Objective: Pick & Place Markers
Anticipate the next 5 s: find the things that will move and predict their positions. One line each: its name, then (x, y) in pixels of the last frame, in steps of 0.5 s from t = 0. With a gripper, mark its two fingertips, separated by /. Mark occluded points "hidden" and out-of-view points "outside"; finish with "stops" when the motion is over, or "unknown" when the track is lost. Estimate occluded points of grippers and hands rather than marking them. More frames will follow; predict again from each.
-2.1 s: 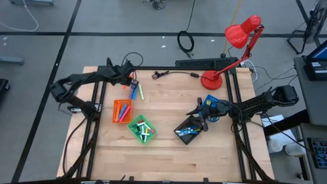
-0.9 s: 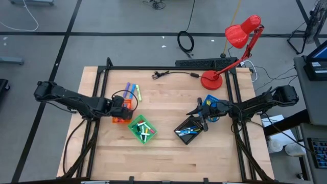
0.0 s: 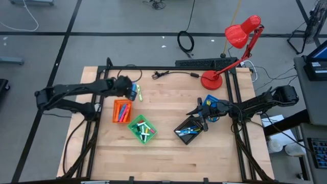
purple marker: (128, 90) (128, 90) (128, 90) (128, 90) (129, 90) (129, 90) (129, 90) (132, 87) (127, 85) (123, 100) (123, 106)
robot's left gripper: (127, 89)/(131, 91) (126, 89)/(132, 92) (126, 91)/(131, 93) (128, 91)/(130, 92) (128, 91)/(131, 92) (128, 91)/(131, 92) (129, 91)/(131, 92) (126, 87)/(128, 88) (127, 82)/(129, 84) (120, 102)/(122, 103) (120, 110)/(123, 110)

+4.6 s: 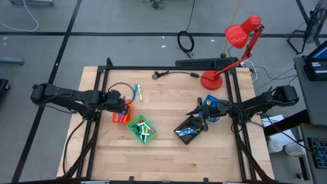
purple marker: (123, 104) (124, 107) (124, 109) stops
robot's left gripper: (120, 105)/(123, 106) (121, 110)/(123, 110) (121, 109)/(123, 110) (120, 105)/(127, 107) (130, 90)/(137, 93) (133, 91)/(139, 94) stops

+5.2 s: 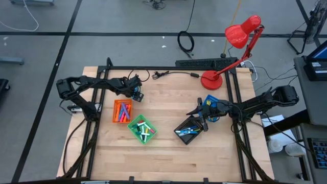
blue marker: (136, 91) (136, 91) (136, 91) (132, 95) (124, 101) (123, 105) (124, 108) (123, 110) stops
light green marker: (140, 93) (143, 93) (145, 93) (151, 94) (159, 95) (168, 96) (177, 97) (188, 98) (198, 98) (200, 99) (201, 99)
robot's left gripper: (131, 93)/(137, 96) (131, 93)/(137, 96) (134, 94)/(135, 94) (130, 90)/(132, 91) (122, 101)/(124, 102) (120, 109)/(122, 110) (120, 108)/(122, 110) (122, 102)/(129, 107) (150, 102)/(149, 112) (148, 95)/(144, 104) (151, 86)/(149, 96)
robot's right gripper: (187, 118)/(186, 115) (187, 118)/(186, 115) (187, 118)/(186, 115) (187, 118)/(186, 115) (187, 118)/(186, 115) (187, 118)/(186, 115) (187, 118)/(186, 115) (187, 118)/(186, 115) (187, 117)/(186, 115) (190, 99)/(190, 97) (190, 85)/(194, 82)

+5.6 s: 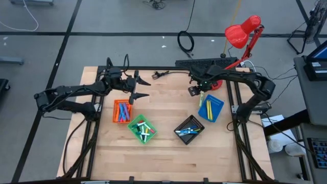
light green marker: (201, 99) (200, 99) (198, 99) (183, 96) (157, 81) (155, 82) (152, 83) (149, 84) (148, 83) (142, 92) (135, 104)
robot's left gripper: (151, 85)/(149, 94) (151, 85)/(149, 94) (151, 85)/(149, 94) (151, 84)/(150, 94) (151, 81)/(150, 90) (150, 77)/(151, 86) (156, 80)/(156, 90) (157, 82)/(157, 88) (155, 84)/(155, 86) (135, 94)/(136, 95) (125, 105)/(126, 106)
robot's right gripper: (198, 93)/(204, 91) (199, 96)/(204, 94) (193, 97)/(197, 95) (178, 91)/(179, 91) (157, 81)/(157, 80) (152, 81)/(152, 80) (150, 84)/(150, 83) (150, 84)/(150, 83) (150, 86)/(151, 83) (160, 89)/(162, 84) (170, 85)/(172, 80)

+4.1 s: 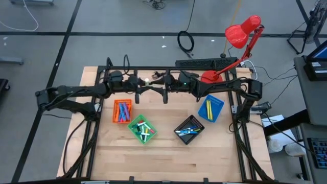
light green marker: (147, 83) (140, 95) (134, 106) (127, 118) (127, 119) (131, 122) (134, 120) (126, 116) (120, 112) stops
robot's left gripper: (153, 84)/(153, 86) (129, 101)/(130, 102) (126, 105)/(127, 106) (121, 109)/(126, 111) (122, 108)/(128, 112) (137, 125)/(137, 133) (135, 124)/(136, 132) (129, 103)/(133, 110) (139, 107)/(139, 116) (128, 98)/(127, 109) (122, 88)/(125, 98)
robot's right gripper: (151, 87)/(152, 83) (163, 88)/(165, 82) (171, 86)/(173, 80) (175, 87)/(177, 83) (175, 88)/(177, 83) (175, 88)/(177, 83) (175, 88)/(177, 83) (175, 88)/(177, 83) (175, 89)/(177, 84) (183, 87)/(184, 82) (195, 89)/(197, 84)

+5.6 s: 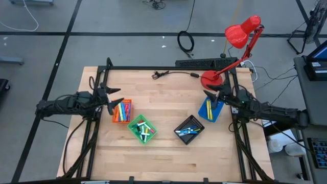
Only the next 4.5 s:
robot's left gripper: (121, 89)/(124, 98) (119, 89)/(122, 97) (119, 89)/(122, 96) (119, 89)/(122, 96) (119, 89)/(122, 97) (121, 91)/(123, 100) (127, 97)/(128, 105) stops
robot's right gripper: (204, 89)/(206, 85) (207, 92)/(209, 88) (207, 110)/(206, 104) (206, 113)/(206, 108) stops

